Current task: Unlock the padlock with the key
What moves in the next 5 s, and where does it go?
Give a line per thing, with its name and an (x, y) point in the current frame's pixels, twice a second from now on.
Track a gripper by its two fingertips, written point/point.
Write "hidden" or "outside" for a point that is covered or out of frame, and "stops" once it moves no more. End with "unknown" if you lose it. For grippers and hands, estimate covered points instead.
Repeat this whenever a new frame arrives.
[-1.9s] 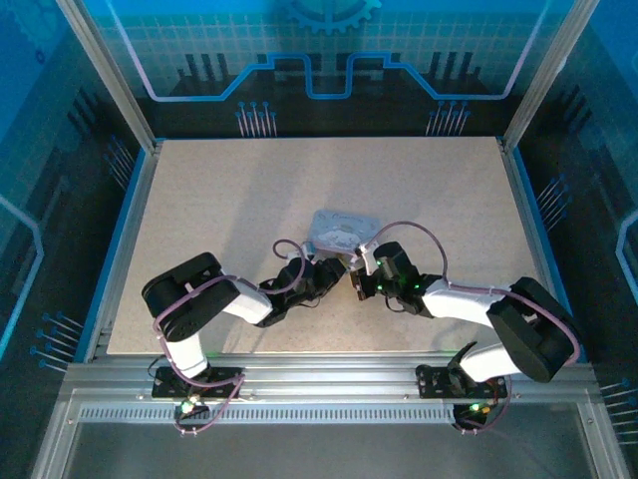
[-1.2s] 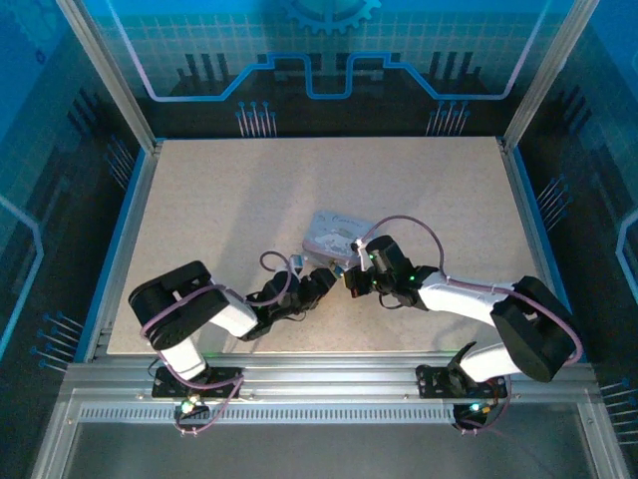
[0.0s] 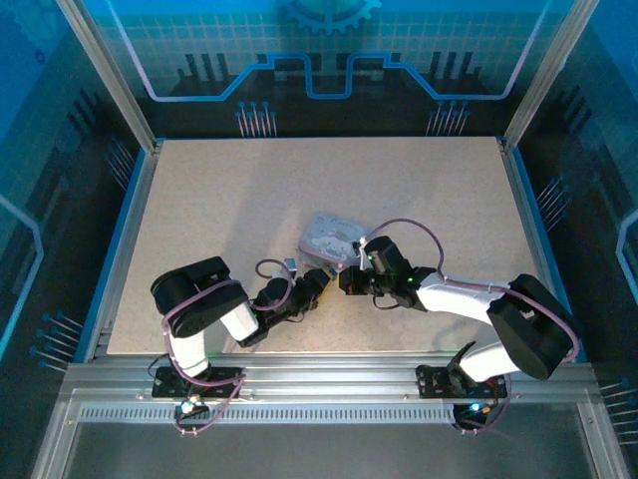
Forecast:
robot's right gripper: (338, 280)/(339, 280) (337, 283)/(337, 283) (337, 281)/(344, 281) (345, 280)/(362, 271) (342, 292)/(357, 264) (337, 299)/(342, 268) (331, 297)/(333, 278) (333, 290)/(334, 280) (336, 286)/(337, 281) (339, 284)/(340, 277) (339, 281)/(339, 280)

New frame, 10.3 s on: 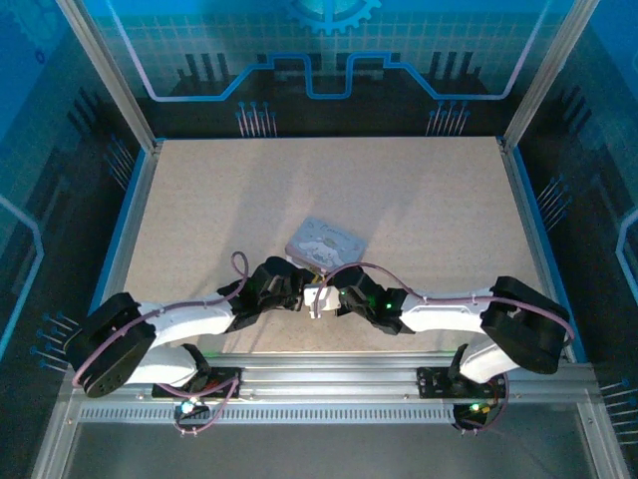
key with blue head: (320, 278) hidden (323, 273) (323, 273) hidden hidden hidden hidden (328, 273) (331, 277) (333, 280)
robot's left gripper: (316, 280)/(316, 279) (318, 276)/(318, 275) (319, 274)/(319, 273) (319, 273)/(319, 272) (320, 272)/(321, 271) (323, 274)/(323, 273) (323, 274)/(324, 274) (322, 272)/(322, 272) (321, 275)/(321, 274) (317, 282)/(322, 271) (294, 277)/(306, 260)
robot's right gripper: (326, 279)/(326, 279) (327, 277)/(327, 276) (327, 276)/(327, 275) (326, 277)/(328, 273) (327, 279)/(330, 270) (327, 277)/(330, 267) (330, 274)/(330, 274) (328, 273)/(329, 272) (328, 275)/(328, 275) (335, 279)/(336, 279) (338, 282)/(338, 282)

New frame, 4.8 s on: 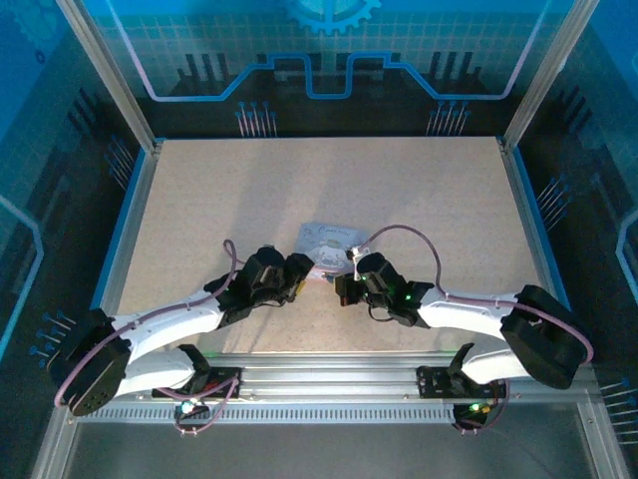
robot's left gripper: (303, 280)/(312, 265) (276, 269)/(293, 250) (289, 249)/(314, 237) (293, 253)/(318, 243) (277, 249)/(301, 236) (294, 290)/(306, 275) (314, 294)/(323, 282) (323, 296)/(329, 288) (331, 291)/(333, 287) (334, 289)/(335, 288) (338, 280)/(339, 278)
robot's right gripper: (337, 281)/(337, 281) (341, 284)/(341, 284) (340, 284)/(340, 284) (342, 289)/(343, 288) (339, 294)/(340, 293) (336, 291)/(336, 290) (336, 291)/(336, 290) (336, 291)/(336, 291) (336, 292)/(336, 291) (339, 291)/(339, 290) (344, 281)/(345, 281)

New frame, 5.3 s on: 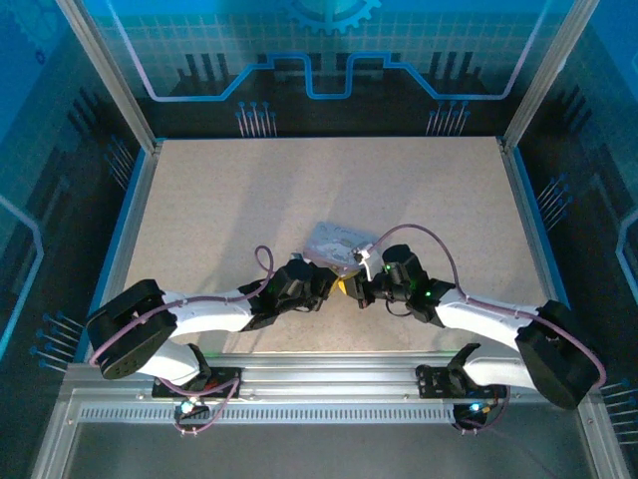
blue and pink tin box: (339, 250) (331, 249) (329, 247) (328, 244) (328, 244) (328, 244) (327, 243) (326, 241) stops
small padlock: (334, 270) (327, 271) (324, 268) (322, 264) stops
key with blue head: (337, 279) (331, 281) (328, 277) (326, 272) (326, 272) (325, 271) (323, 271) (321, 269) (323, 268) stops
robot's left gripper: (336, 279)/(337, 278) (329, 279)/(330, 277) (319, 271)/(320, 270) (320, 271)/(321, 270) (321, 272)/(321, 270) (320, 271)/(321, 269) (318, 270)/(318, 268) (315, 267)/(316, 266) (316, 265)/(316, 264) (317, 265)/(317, 264) (315, 273)/(320, 262)
robot's right gripper: (343, 281)/(343, 280) (347, 281)/(356, 273) (338, 296)/(347, 276) (333, 288)/(338, 276) (330, 279)/(332, 275) (328, 275)/(329, 274) (326, 273)/(326, 273) (323, 269)/(323, 268) stops

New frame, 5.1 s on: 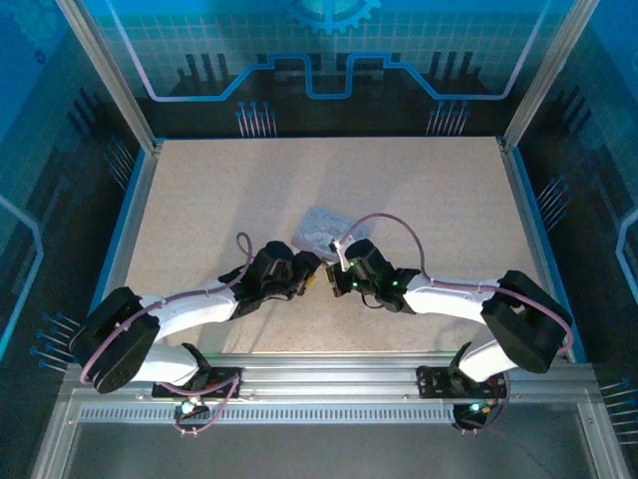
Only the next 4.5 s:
blue and pink tin box: (330, 237) (332, 238) (332, 238) (333, 237) (332, 235) (324, 232) (319, 240) stops
robot's left gripper: (313, 275)/(320, 263) (293, 275)/(307, 257) (276, 271)/(293, 252) (272, 246)/(294, 231) (285, 242)/(305, 233) (286, 248)/(301, 241) (284, 260)/(299, 251) stops
robot's right gripper: (329, 268)/(329, 268) (336, 277)/(336, 277) (337, 278)/(338, 279) (334, 273)/(350, 275) (335, 264)/(353, 264) (334, 250)/(352, 248) (330, 268)/(347, 262) (319, 274)/(334, 271) (318, 271)/(330, 268) (320, 271)/(327, 269)

